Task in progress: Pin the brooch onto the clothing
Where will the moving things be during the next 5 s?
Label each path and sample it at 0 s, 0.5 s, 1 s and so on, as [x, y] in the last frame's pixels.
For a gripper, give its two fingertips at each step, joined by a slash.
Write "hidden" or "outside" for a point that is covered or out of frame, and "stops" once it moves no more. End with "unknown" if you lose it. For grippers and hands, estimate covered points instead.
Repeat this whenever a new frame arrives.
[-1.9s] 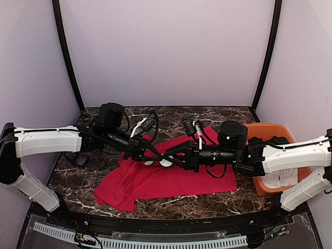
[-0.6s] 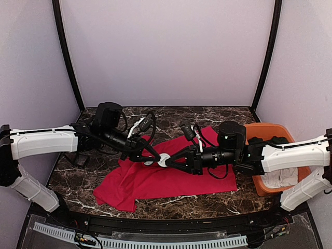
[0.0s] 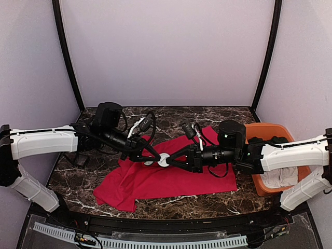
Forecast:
round white brooch: [164, 160] [164, 159] [166, 155] [168, 153] [168, 153] [168, 153] [167, 153] [166, 151] [166, 148] [168, 146] [168, 146]
robot's left gripper: [160, 159]/[160, 159] [161, 156]/[159, 159] [164, 155]/[162, 155] [165, 153]/[165, 153] [168, 154]/[167, 154] [168, 153]/[167, 153] [168, 153]/[167, 153] [166, 150]/[166, 150] [161, 151]/[161, 151] [161, 145]/[159, 143] [165, 150]/[163, 147]
robot's right gripper: [167, 161]/[168, 159] [168, 159]/[168, 158] [169, 155]/[169, 155] [170, 154]/[170, 154] [170, 155]/[170, 155] [171, 153]/[171, 153] [171, 154]/[171, 154] [169, 152]/[169, 152] [169, 148]/[169, 148] [171, 147]/[171, 147] [171, 146]/[171, 146]

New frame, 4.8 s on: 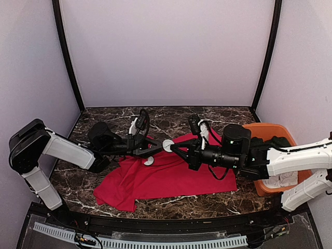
round white brooch: [168, 146] [167, 146] [167, 146] [167, 145] [167, 145] [166, 145] [165, 147] [163, 147] [163, 143] [169, 141] [190, 142]
robot's left gripper: [164, 148]/[161, 145] [166, 148]/[164, 146] [166, 147]/[164, 146] [166, 147]/[165, 147] [166, 147]/[166, 147] [165, 148]/[165, 148] [164, 149]/[164, 149] [163, 151]/[163, 151] [163, 151]/[163, 152] [144, 133]/[144, 139] [143, 134]/[151, 143]
robot's right gripper: [171, 147]/[171, 147] [170, 148]/[170, 148] [170, 147]/[170, 147] [169, 146]/[169, 146] [169, 147]/[169, 146] [168, 147]/[168, 146] [167, 147]/[167, 147] [165, 149]/[165, 149] [161, 145]/[161, 145] [170, 142]/[170, 142] [203, 134]/[203, 134]

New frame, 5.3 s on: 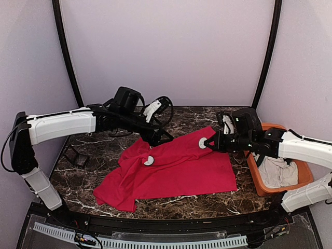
round white brooch: [203, 143] [209, 147] [209, 150] [204, 154] [195, 159] [189, 160] [186, 159] stops
robot's left gripper: [162, 126]/[172, 139] [170, 154]/[174, 165] [174, 151]/[177, 158] [176, 157]/[177, 159] [178, 158]/[178, 159] [175, 158]/[175, 159] [176, 160]/[176, 160] [176, 162]/[176, 162] [176, 160]/[176, 160] [176, 161]/[176, 161] [177, 164]/[177, 164]
robot's right gripper: [205, 142]/[206, 142] [213, 147]/[213, 147] [212, 149]/[212, 149] [208, 153]/[208, 153] [197, 159]/[198, 159] [190, 161]/[190, 161] [188, 158]/[188, 158] stops

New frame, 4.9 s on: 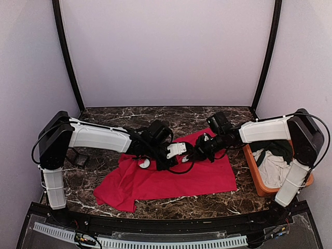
round white brooch: [186, 158] [184, 159] [184, 160] [180, 163] [179, 164] [179, 164] [179, 164] [179, 165] [178, 169] [176, 172] [174, 173]
robot's left gripper: [177, 163]/[177, 164] [177, 163]/[177, 163] [176, 165]/[176, 166] [176, 167]/[176, 167] [174, 167]/[174, 167] [173, 168]/[172, 169] [172, 168]/[172, 169] [170, 167]/[170, 168] [170, 163]/[170, 163] [171, 163]/[171, 164] [172, 162]/[172, 164]
robot's right gripper: [188, 158]/[188, 158] [185, 159]/[186, 159] [186, 161]/[186, 161] [180, 163]/[180, 163] [182, 164]/[182, 164] [182, 163]/[183, 163] [181, 164]/[182, 164] [178, 165]/[178, 165] [179, 170]/[180, 170] [178, 171]/[178, 171] [175, 173]/[175, 173]

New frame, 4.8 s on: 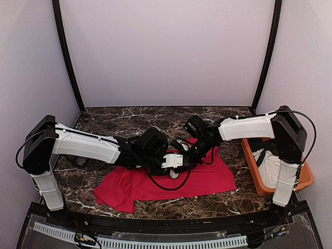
round white brooch: [174, 173] [174, 172] [173, 171] [172, 164] stops
red shirt: [165, 176] [164, 178] [163, 181] [159, 181] stops
second white brooch: [139, 163] [140, 164] [142, 165] [138, 166] [139, 171] [140, 176] stops
robot's left gripper: [172, 163]/[172, 164] [172, 158]/[173, 166] [164, 140]/[174, 159] [149, 130]/[165, 147] [159, 143]/[169, 159] [150, 132]/[158, 143] [157, 146]/[158, 149] [163, 159]/[164, 161] [167, 159]/[168, 160] [168, 160]/[168, 160] [169, 161]/[169, 161]
robot's right gripper: [176, 172]/[176, 172] [177, 174]/[177, 174] [176, 171]/[176, 171] [175, 162]/[175, 162] [176, 164]/[176, 164] [175, 163]/[175, 163] stops

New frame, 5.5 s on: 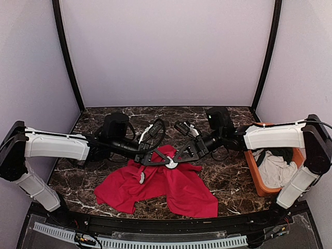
round white brooch: [172, 163] [170, 165] [169, 167] [169, 167] [169, 167] [170, 167] [170, 167] [169, 168] [167, 169] [166, 170] [164, 171]
second white brooch: [142, 178] [145, 182] [147, 185] [147, 185] [146, 184] [146, 184] [147, 185] [147, 185] [148, 187] [150, 189] [150, 190]
robot's left gripper: [169, 162]/[169, 162] [168, 165]/[168, 165] [166, 166]/[166, 166] [166, 166]/[166, 166] [166, 167]/[166, 167] [167, 166]/[167, 166] [167, 166]/[167, 166] [166, 167]/[166, 167] [165, 168]/[165, 168] [162, 169]/[162, 169] [162, 170]/[162, 170]
robot's right gripper: [174, 161]/[174, 161] [173, 157]/[173, 160] [167, 162]/[169, 165] [167, 165]/[169, 167] [168, 166]/[169, 167] [170, 162]/[171, 164] [170, 163]/[170, 164] [169, 165]/[169, 165] [168, 166]/[168, 166] [166, 168]/[168, 167] [166, 168]/[167, 168]

